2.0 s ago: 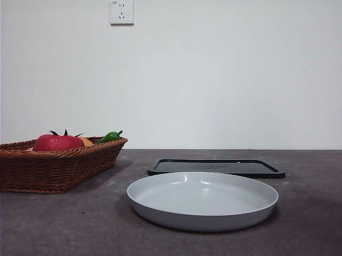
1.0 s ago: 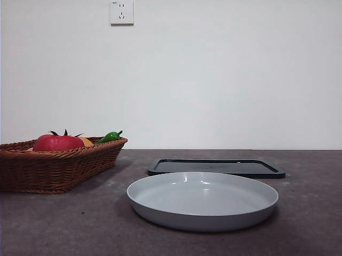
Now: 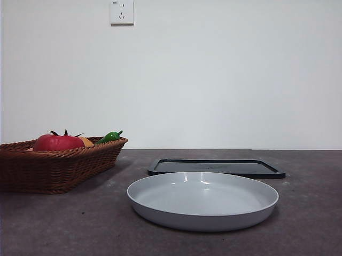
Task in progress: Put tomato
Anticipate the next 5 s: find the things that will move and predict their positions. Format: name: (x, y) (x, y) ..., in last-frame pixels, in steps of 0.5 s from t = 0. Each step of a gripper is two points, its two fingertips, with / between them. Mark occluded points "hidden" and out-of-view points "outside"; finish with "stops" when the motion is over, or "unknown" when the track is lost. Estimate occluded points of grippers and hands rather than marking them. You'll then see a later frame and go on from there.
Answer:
red tomato: (59, 156) (59, 156) (59, 156) (59, 156) (59, 156) (56, 157) (56, 156) (68, 106) (124, 76) (178, 121) (198, 173)
left gripper: outside outside (1, 33)/(20, 19) (22, 92)/(60, 81) (38, 128)/(75, 126) (43, 151)/(81, 150) (45, 151)/(81, 151) (53, 103)/(90, 103) (105, 73)/(143, 64) (160, 116)/(201, 110) (179, 162)/(222, 166)

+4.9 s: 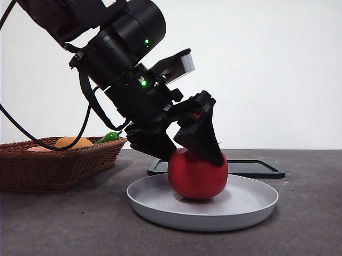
red tomato: (198, 173) (199, 175) (203, 174) (205, 175) (203, 174) (204, 174) (204, 174) (204, 174) (202, 174) (200, 90) (207, 132)
left gripper: (180, 161)/(222, 165) (178, 166)/(225, 169) (172, 128)/(218, 116) (68, 68)/(107, 45) (0, 72)/(21, 44) stops
right gripper: outside outside outside outside (292, 5)/(325, 46) (232, 52)/(265, 83) (181, 127)/(221, 142) (173, 161)/(219, 162) (179, 172)/(220, 168) (182, 87)/(215, 88) (191, 131)/(220, 129)

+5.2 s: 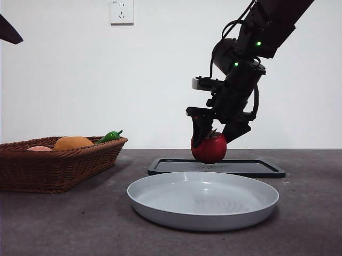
left gripper: (0, 69)/(21, 42) (0, 69)/(21, 42) (0, 69)/(21, 42) (0, 69)/(21, 42) (0, 69)/(21, 42) (0, 62)/(23, 35) (0, 45)/(29, 20) (0, 38)/(33, 12) (0, 38)/(34, 13) outside outside
right gripper: (194, 148)/(222, 145) (196, 151)/(226, 149) (204, 116)/(238, 118) (275, 40)/(308, 30) outside (335, 15)/(341, 36) (328, 6)/(341, 28) (327, 4)/(341, 26) stops

